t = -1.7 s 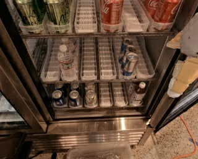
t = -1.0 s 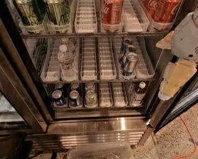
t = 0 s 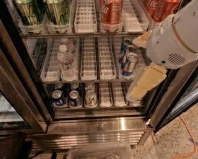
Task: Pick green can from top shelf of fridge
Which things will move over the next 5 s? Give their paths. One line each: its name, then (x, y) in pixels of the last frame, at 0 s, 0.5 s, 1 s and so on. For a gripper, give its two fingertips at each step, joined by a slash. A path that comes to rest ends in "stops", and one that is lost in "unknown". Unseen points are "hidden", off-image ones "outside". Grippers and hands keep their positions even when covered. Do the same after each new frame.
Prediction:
robot gripper: (129, 99)/(133, 42) (97, 101)/(104, 38) (84, 102)/(92, 34) (81, 103)/(90, 32) (81, 103)/(91, 33) (81, 103)/(91, 33) (81, 103)/(91, 33) (81, 103)/(91, 33) (81, 103)/(91, 33) (78, 93)/(91, 24) (76, 90)/(91, 21)

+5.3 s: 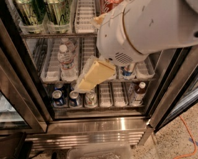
robot gripper: (76, 90)/(91, 21) (77, 75)/(100, 16) (78, 59)/(108, 12) (74, 59)/(106, 13) (59, 65)/(100, 20) (45, 67)/(96, 26) (38, 60)/(99, 26) (37, 59)/(99, 26) (31, 56)/(96, 24) (25, 53)/(92, 23) (25, 49)/(91, 23)

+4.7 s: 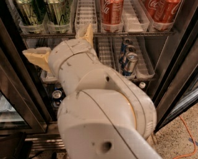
robot gripper: (23, 52)/(90, 24) (26, 47)/(92, 23) (28, 41)/(91, 20) (29, 36)/(89, 17) (27, 35)/(85, 15) (23, 34)/(82, 12) (23, 31)/(80, 7) (22, 29)/(78, 3) (24, 25)/(74, 3) (27, 20)/(71, 3) (29, 19)/(70, 4)

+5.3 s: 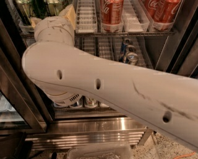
green LaCroix can: (58, 15) (58, 15) (58, 15) (58, 15) (58, 15) (58, 15) (58, 15) (57, 13) (55, 8) (59, 6) (63, 3)
robot gripper: (31, 18)/(72, 4) (32, 16)/(72, 3) (34, 13)/(73, 1) (39, 11)/(73, 1) (41, 13)/(74, 3) (42, 13)/(72, 4) (44, 12)/(69, 4) (43, 10)/(68, 3) (40, 6)/(66, 0) (42, 4)/(70, 0) (45, 1)/(74, 0)

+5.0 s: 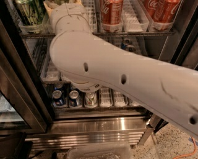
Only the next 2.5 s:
green LaCroix can: (63, 3) hidden hidden hidden (68, 4) (89, 27)
robot gripper: (45, 1)/(74, 0) (46, 0)/(75, 0) (38, 0)/(68, 0) (41, 0)/(72, 0) (47, 0)/(80, 0) (70, 24)/(103, 21)

